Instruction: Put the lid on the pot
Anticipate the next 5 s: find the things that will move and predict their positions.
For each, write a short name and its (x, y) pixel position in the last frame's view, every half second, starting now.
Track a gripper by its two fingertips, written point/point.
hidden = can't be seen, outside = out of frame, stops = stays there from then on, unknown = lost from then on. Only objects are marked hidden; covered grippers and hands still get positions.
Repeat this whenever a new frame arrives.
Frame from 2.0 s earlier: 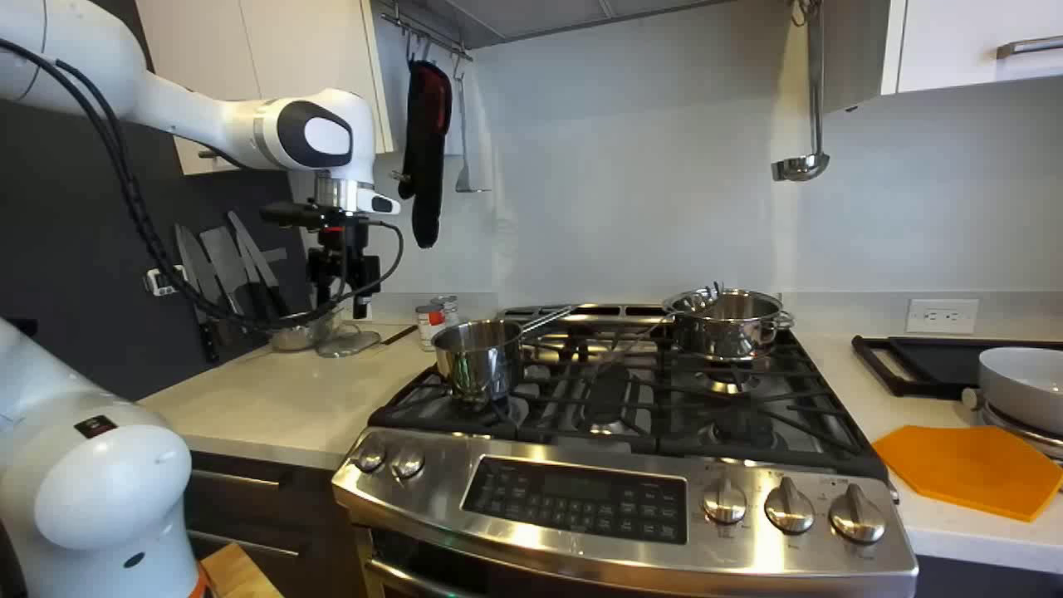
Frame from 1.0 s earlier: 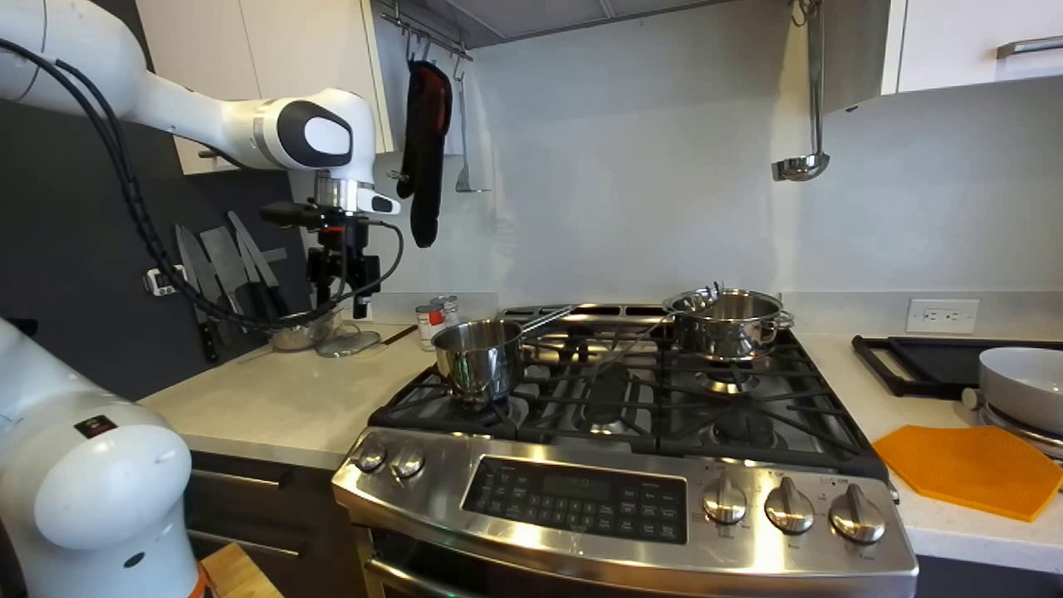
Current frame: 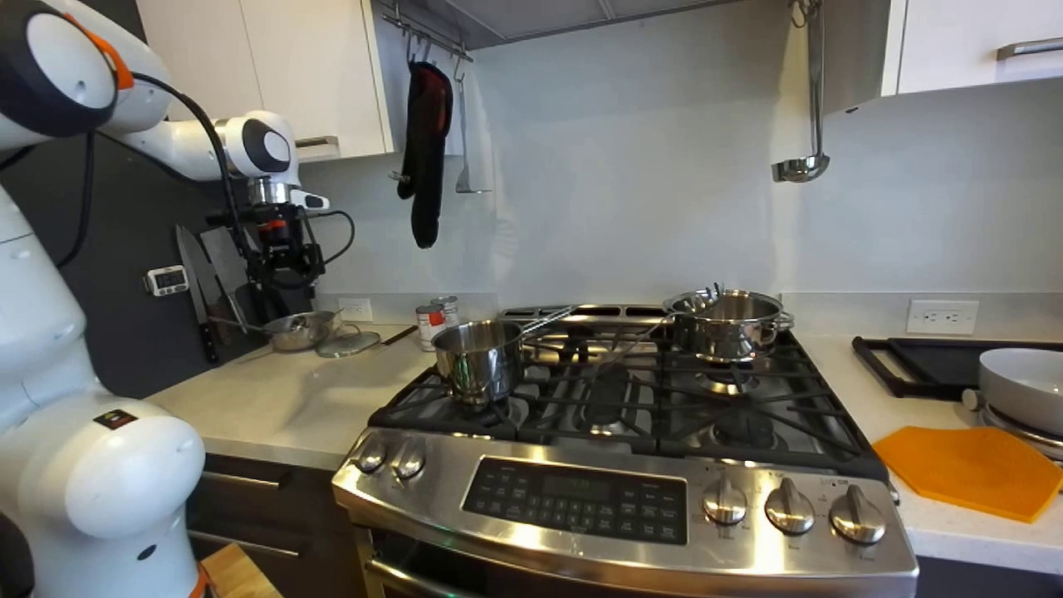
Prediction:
gripper: (312, 298)/(274, 302) (305, 304)/(268, 309) (307, 301)/(270, 307) (309, 320)/(276, 321) (340, 332)/(313, 333) (348, 322)/(323, 326) (350, 320)/(325, 324) (357, 324)/(331, 323) (357, 328)/(332, 324) (357, 333)/(334, 326) (363, 334)/(342, 326)

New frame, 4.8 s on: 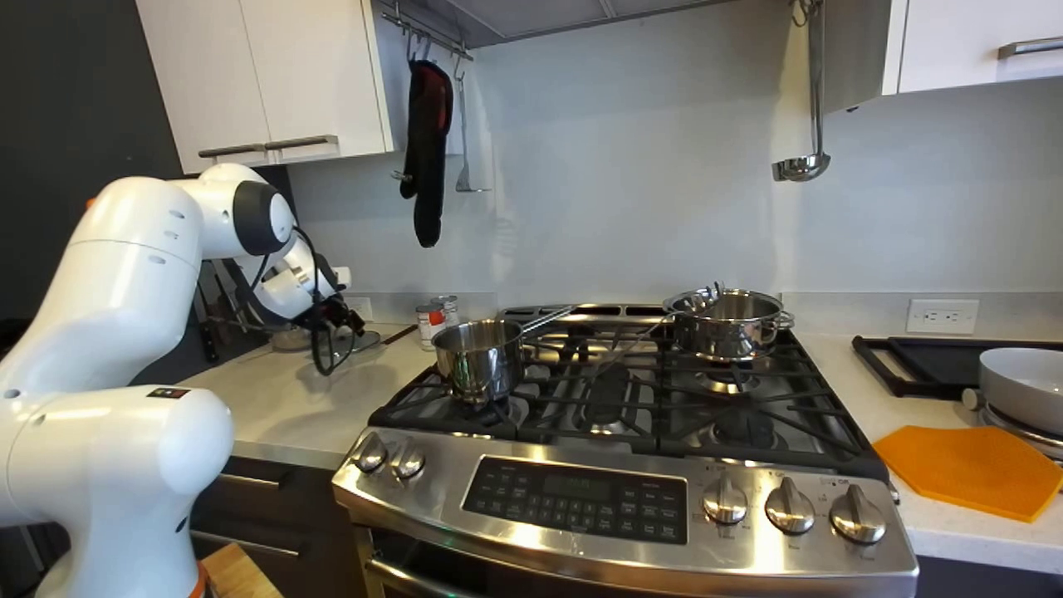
glass pot lid: (347, 342) (347, 342) (347, 342) (345, 344) (340, 346) (336, 347) (332, 347) (329, 336) (334, 326) (339, 324) (342, 322)
gripper: (362, 333)/(340, 325) (360, 335)/(344, 328) (351, 329)/(347, 328) (347, 330)/(343, 329) (343, 331)/(340, 330) (336, 332)/(333, 331) (334, 331)/(332, 330) (334, 320)/(333, 317) (338, 306)/(338, 304) (347, 300)/(348, 298) (346, 302)/(347, 299)

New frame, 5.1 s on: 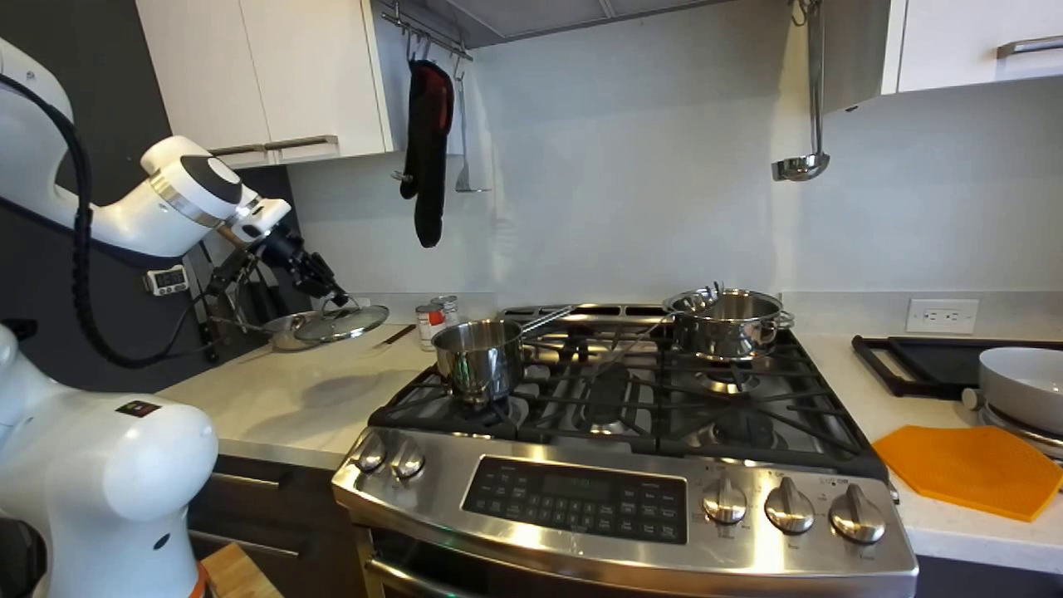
glass pot lid: (342, 322) (364, 317) (394, 312) (418, 309) (436, 307) (454, 308) (462, 318) (469, 323) (474, 327) stops
gripper: (346, 302)/(347, 299) (369, 296)/(370, 293) (398, 292)/(399, 289) (424, 289)/(426, 285) (441, 286)/(442, 283) (459, 288)/(461, 285) (466, 299)/(468, 295) (474, 305)/(476, 301) (479, 307)/(481, 303) stops

